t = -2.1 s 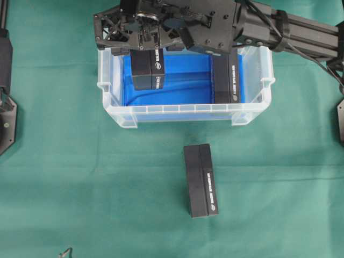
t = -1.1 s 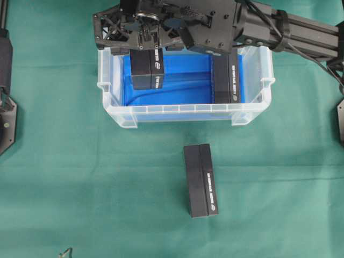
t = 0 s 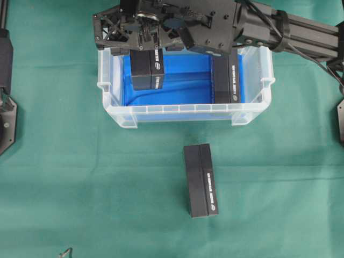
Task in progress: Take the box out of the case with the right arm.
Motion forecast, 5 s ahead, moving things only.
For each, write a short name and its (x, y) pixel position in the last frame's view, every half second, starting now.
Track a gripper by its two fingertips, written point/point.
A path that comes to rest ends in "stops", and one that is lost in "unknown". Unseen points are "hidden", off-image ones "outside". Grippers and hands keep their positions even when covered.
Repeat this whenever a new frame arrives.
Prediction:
black cardboard box: (147, 46) (147, 68) (146, 121) (147, 154) (148, 158) (150, 160) (153, 165) (154, 171) (155, 174) (154, 179) (152, 182)
robot's right gripper: (128, 41)/(160, 42) (128, 58)/(160, 59) (125, 116)/(158, 116) (130, 161)/(165, 159) (130, 157)/(164, 156) (133, 151)/(168, 151) (139, 160)/(169, 159) (142, 171)/(169, 172) (138, 175)/(165, 176) (136, 176)/(172, 177) (136, 166)/(174, 167)

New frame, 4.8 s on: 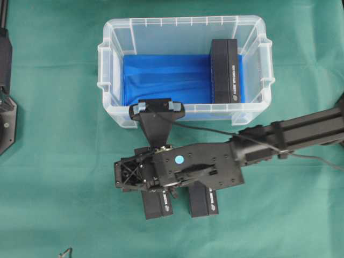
robot's right gripper: (136, 174)/(173, 174) (133, 155)/(174, 155) (137, 149)/(179, 148) (183, 155)/(225, 155) (261, 155)/(304, 155) (304, 148)/outside (305, 111)/outside (309, 53)/outside (307, 50)/outside (308, 50)/outside (285, 46)/(324, 45)

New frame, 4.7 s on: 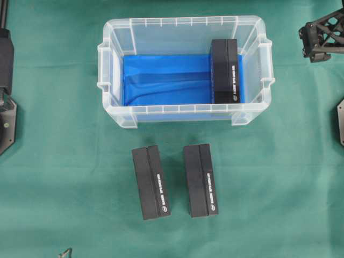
robot's right gripper: (307, 50)/outside (252, 46)/(291, 44) (211, 50)/(250, 47) (211, 51)/(249, 48) (210, 53)/(249, 50) (211, 55)/(249, 53) (210, 55)/(249, 53) (210, 56)/(249, 54) (212, 62)/(250, 60) (209, 73)/(243, 70) (208, 74)/(243, 73)

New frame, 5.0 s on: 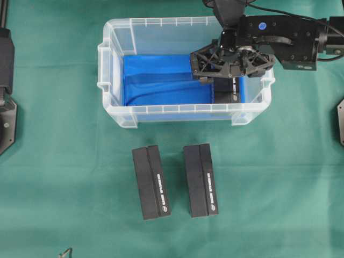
black cardboard box: (225, 74) (225, 74) (227, 74) (228, 72) (236, 60) (240, 48) (242, 44) (242, 44) (242, 45) (243, 46) (247, 48)
robot's right gripper: (208, 74)/(243, 73) (209, 75)/(243, 74) (214, 75)/(240, 74) (215, 74)/(241, 74) (222, 51)/(252, 51) (225, 34)/(257, 34) (227, 29)/(260, 30) stops

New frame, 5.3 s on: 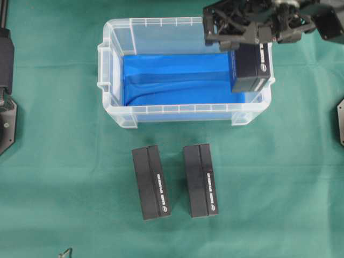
black cardboard box: (248, 49) (254, 89) (263, 144) (270, 164) (262, 167) (255, 172) (253, 174) (252, 177) stops
robot's right gripper: (232, 36)/(266, 35) (233, 77)/(268, 75) (251, 139)/(287, 137) (258, 161)/(294, 160) (250, 165)/(284, 163) (246, 169)/(275, 170) (241, 171)/(267, 172) (237, 172)/(274, 174) (234, 172)/(271, 174) (253, 160)/(297, 163) (254, 154)/(300, 156)

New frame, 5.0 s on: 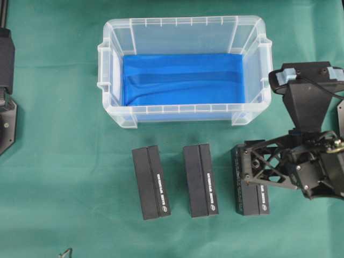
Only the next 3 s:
robot's right gripper: (254, 154)/(300, 156) (291, 141)/(336, 144) (328, 131)/outside (329, 124)/outside (328, 77)/outside (324, 58)/outside (324, 59)/outside

